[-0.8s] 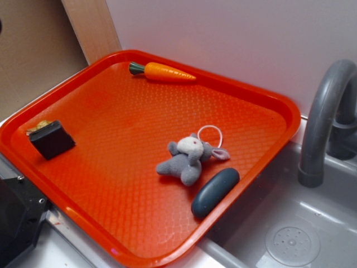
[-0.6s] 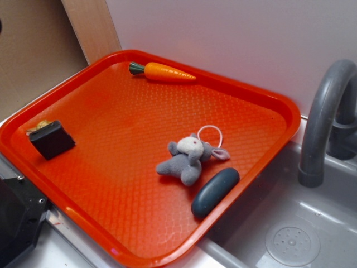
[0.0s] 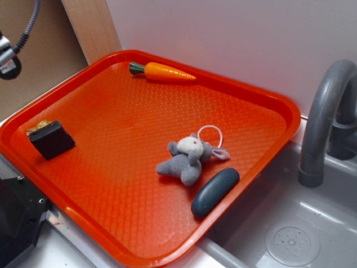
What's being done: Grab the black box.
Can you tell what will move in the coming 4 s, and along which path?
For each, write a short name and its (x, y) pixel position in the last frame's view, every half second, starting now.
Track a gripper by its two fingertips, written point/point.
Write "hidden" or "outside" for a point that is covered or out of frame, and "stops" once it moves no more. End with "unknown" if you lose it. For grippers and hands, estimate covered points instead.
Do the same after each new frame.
black box: (52, 140) (52, 140) (52, 140) (52, 140) (54, 141) (51, 142) (40, 126) (26, 57) (22, 3)
tan spiral seashell: (44, 130) (44, 130) (44, 130) (44, 129) (46, 126) (38, 126) (23, 130) (18, 132) (18, 132)
robot's right gripper: outside/(10, 67) (19, 84)/(36, 97) (40, 117)/(58, 134) (30, 131)/(48, 150) (46, 143)/(62, 164) (47, 140)/(58, 156) (29, 130)/(38, 142) (13, 59)/(26, 71) outside/(10, 4)

